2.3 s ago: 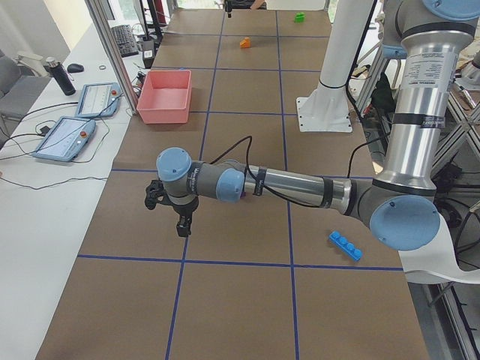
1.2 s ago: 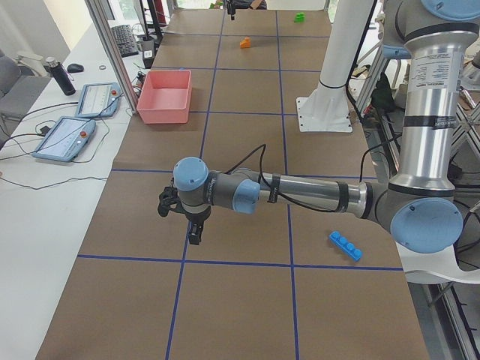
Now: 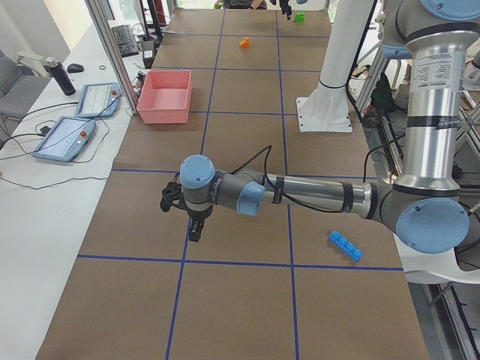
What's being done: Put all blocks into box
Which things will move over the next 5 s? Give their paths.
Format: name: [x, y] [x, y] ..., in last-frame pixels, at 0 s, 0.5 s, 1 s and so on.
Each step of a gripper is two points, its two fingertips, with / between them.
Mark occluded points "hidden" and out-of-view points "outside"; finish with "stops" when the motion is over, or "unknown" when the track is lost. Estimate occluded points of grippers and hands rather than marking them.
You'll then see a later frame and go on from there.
green block: [299, 17] [299, 17] [299, 17] [283, 18] [251, 19] [221, 27] [195, 47] [181, 62] [172, 79] [174, 95] [175, 95]
robot's left gripper: [197, 237]/[204, 213] [195, 233]/[203, 209] [194, 230]/[202, 207] [191, 228]/[200, 204] [198, 227]/[206, 204] [222, 221]/[232, 201] [244, 229]/[256, 211] [267, 235]/[281, 218] [280, 233]/[294, 216] [298, 234]/[313, 219] [322, 239]/[335, 224]
robot's right gripper: [289, 20]/[284, 15] [300, 20]/[295, 16] [302, 20]/[298, 17] [297, 19]/[296, 18] [259, 14]/[259, 12] [220, 29]/[220, 27] [194, 48]/[195, 45] [174, 63]/[176, 61] [169, 78]/[172, 76] [166, 81]/[173, 75] [162, 76]/[170, 69]

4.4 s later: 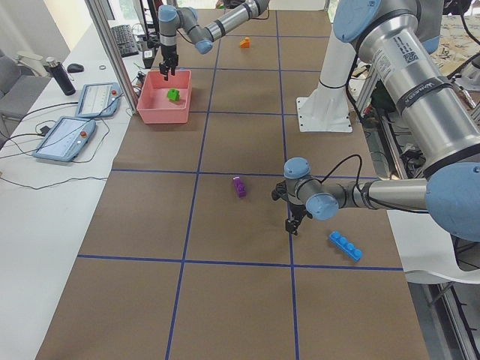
long blue block: [345, 246] [345, 246] [345, 246] [343, 242] [336, 228] [329, 214] [290, 182] [242, 145] [195, 108] [180, 102] [174, 104]
robot's left gripper: [293, 233]/[307, 218] [317, 238]/[330, 223] [330, 243]/[344, 229] [334, 248]/[347, 235] [339, 244]/[344, 239] [327, 217]/[330, 211] [271, 175]/[274, 169] [221, 132]/[223, 126] [189, 106]/[190, 101] [166, 92]/[167, 87] [164, 92]/[164, 87]
robot's right gripper: [167, 81]/[173, 77] [163, 77]/[171, 71] [162, 69]/[171, 63] [177, 52]/[184, 48] [189, 40]/[194, 36] [206, 40]/[209, 35] [229, 45]/[230, 40] [241, 48]/[240, 42] [248, 46]/[246, 41] [246, 46]/[245, 44] [225, 42]/[225, 40]

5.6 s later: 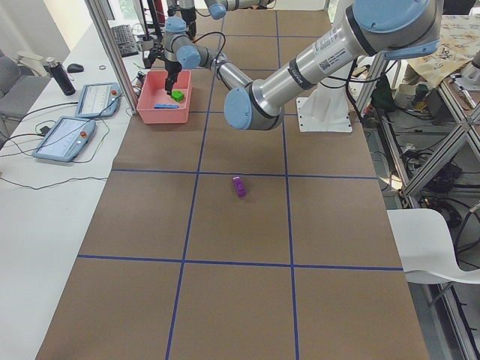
purple block: [239, 187] [239, 187] [239, 187] [239, 187] [240, 187] [240, 188] [237, 190] [229, 183] [216, 164] [203, 144] [195, 131]
robot's left gripper: [170, 96]/[176, 84] [190, 134]/[203, 125] [214, 175]/[229, 166] [231, 183]/[248, 176] [235, 183]/[251, 177] [230, 184]/[246, 179] [226, 185]/[242, 180] [228, 193]/[242, 189] [229, 190]/[236, 187] [205, 155]/[211, 153] [187, 125]/[193, 122]
robot's right gripper: [191, 48]/[193, 46] [176, 72]/[178, 70] [173, 79]/[179, 72] [169, 71]/[175, 64] [168, 67]/[174, 60] [170, 67]/[176, 60] [170, 67]/[176, 60] [170, 64]/[175, 57] [169, 61]/[174, 53] [177, 67]/[182, 59] [181, 71]/[186, 63]

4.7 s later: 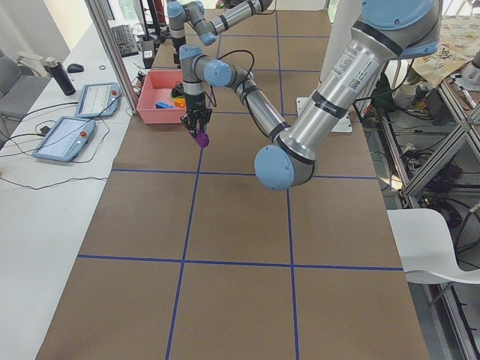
purple block: [199, 138] [193, 128] [187, 118] [179, 108] [165, 98] hidden hidden hidden hidden hidden hidden
robot's left gripper: [197, 142]/[204, 139] [186, 123]/[192, 120] [184, 119]/[190, 116] [174, 107]/[179, 104] [161, 99]/[164, 95] [165, 100]/[168, 94] [160, 98]/[167, 85] [149, 122]/[159, 107] [159, 175]/[171, 159] [172, 222]/[183, 200] [179, 232]/[190, 208]
robot's right gripper: [179, 68]/[184, 60] [181, 72]/[186, 64] [181, 77]/[186, 69] [183, 78]/[185, 74] [172, 67]/[174, 64] [165, 66]/[167, 63] [167, 74]/[171, 70] [171, 58]/[178, 54] [190, 28]/[195, 25] [215, 15]/[217, 11] [228, 13]/[228, 8]

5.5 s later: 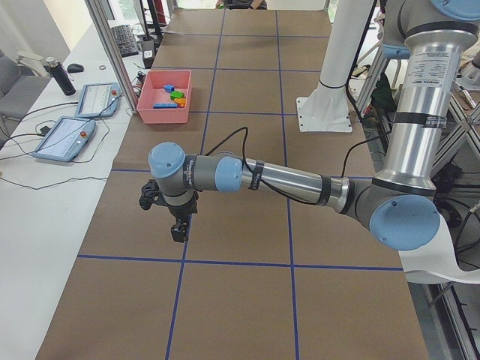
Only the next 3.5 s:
robot's left gripper: [185, 238]/[194, 213] [195, 251]/[202, 226] [199, 256]/[207, 231] [202, 261]/[210, 236] [205, 266]/[212, 240] stops

